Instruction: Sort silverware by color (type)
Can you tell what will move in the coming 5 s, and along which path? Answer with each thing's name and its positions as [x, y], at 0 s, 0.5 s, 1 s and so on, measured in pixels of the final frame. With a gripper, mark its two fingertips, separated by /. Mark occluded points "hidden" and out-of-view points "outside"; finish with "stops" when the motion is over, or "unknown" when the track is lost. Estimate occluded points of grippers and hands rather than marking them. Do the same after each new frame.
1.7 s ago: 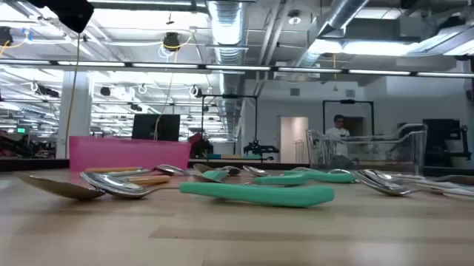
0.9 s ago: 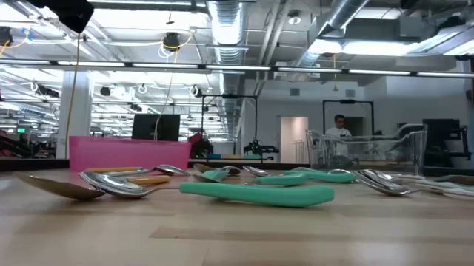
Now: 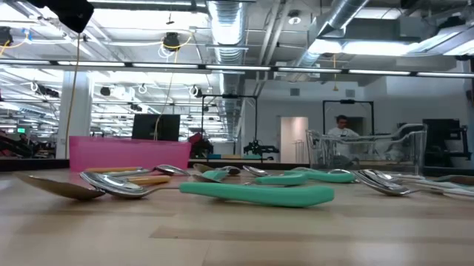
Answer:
robot's left gripper: [92, 10]/[92, 10] [92, 10]/[92, 10] [92, 10]/[92, 10] [93, 11]/[93, 11] [100, 21]/[100, 21] [103, 21]/[103, 21] [106, 22]/[106, 22] [109, 25]/[109, 25] [114, 30]/[114, 30] outside outside

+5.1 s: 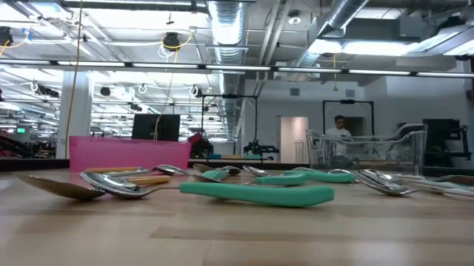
white-handled gold spoon: [433, 179] [433, 179] [433, 179] [433, 179] [433, 179] [433, 179] [433, 179] [434, 178] [440, 174] [415, 121] [376, 90]
robot's right gripper: outside outside [369, 54]/[366, 62] [397, 114]/[407, 121] [404, 141]/[418, 141] [395, 161]/[415, 160] [394, 182]/[418, 184] [416, 187]/[430, 187] [422, 184]/[426, 184] [374, 117]/[377, 119] [341, 78]/[343, 77]

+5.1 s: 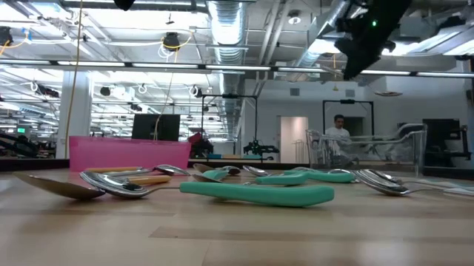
white-handled gold spoon: [368, 86] [369, 121] [369, 150] [367, 162] stops
green-handled silver spoon: [301, 174] [301, 174] [301, 174] [301, 174] [301, 174] [301, 174] [301, 174] [301, 174] [301, 174] [300, 173] [292, 168]
robot's right gripper: [346, 82]/[348, 82] [349, 115]/[351, 115] [354, 149]/[356, 149] [354, 162]/[357, 161] [345, 123]/[354, 123] [340, 83]/[347, 89] [310, 113]/[312, 119] [298, 161]/[301, 163] [293, 170]/[297, 171] [295, 188]/[299, 185] [293, 182]/[295, 181]

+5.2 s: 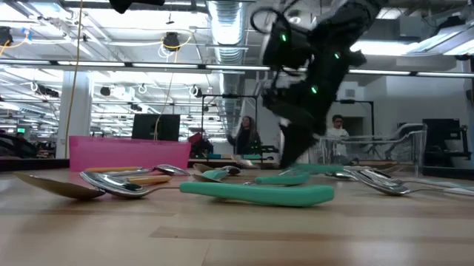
green-handled silver spoon: [289, 166] [236, 109] [189, 38] [77, 6] hidden hidden hidden hidden hidden hidden hidden
robot's left gripper: outside outside outside outside outside outside outside outside outside [141, 28]/[137, 16] [137, 77]/[134, 72]
robot's right gripper: [275, 164]/[277, 164] [223, 108]/[226, 110] [168, 26]/[171, 33] outside outside outside outside outside [224, 11]/[228, 14] outside [307, 30]/[307, 31]

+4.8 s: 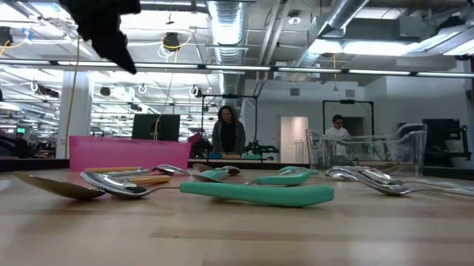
green-handled silver spoon: [318, 172] [318, 172] [318, 172] [318, 172] [318, 172] [318, 172] [319, 172] [314, 161] [302, 133] [207, 100] [113, 67]
robot's left gripper: [135, 73]/[132, 67] [152, 66]/[149, 60] [157, 61]/[156, 52] [160, 60]/[159, 51] [159, 60]/[158, 52] [160, 61]/[161, 55] [160, 61]/[160, 55] [160, 61]/[161, 54] [161, 58]/[162, 51] [173, 41]/[175, 36] outside
robot's right gripper: [286, 5]/[287, 7] [309, 55]/[311, 59] [302, 126]/[304, 125] [302, 159]/[309, 155] [296, 162]/[307, 160] [299, 178]/[311, 175] [305, 180]/[314, 178] [305, 174]/[309, 174] [277, 129]/[281, 130] [219, 112]/[222, 115] [111, 55]/[116, 60]

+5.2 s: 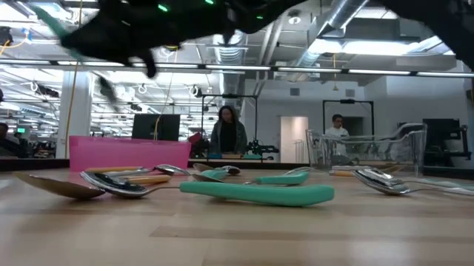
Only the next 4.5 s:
robot's left gripper: outside outside outside outside outside outside outside outside outside [133, 49]/[138, 37]
robot's right gripper: [42, 32]/[49, 38] outside outside outside outside outside outside outside [184, 55]/[192, 59] [272, 59]/[276, 58]

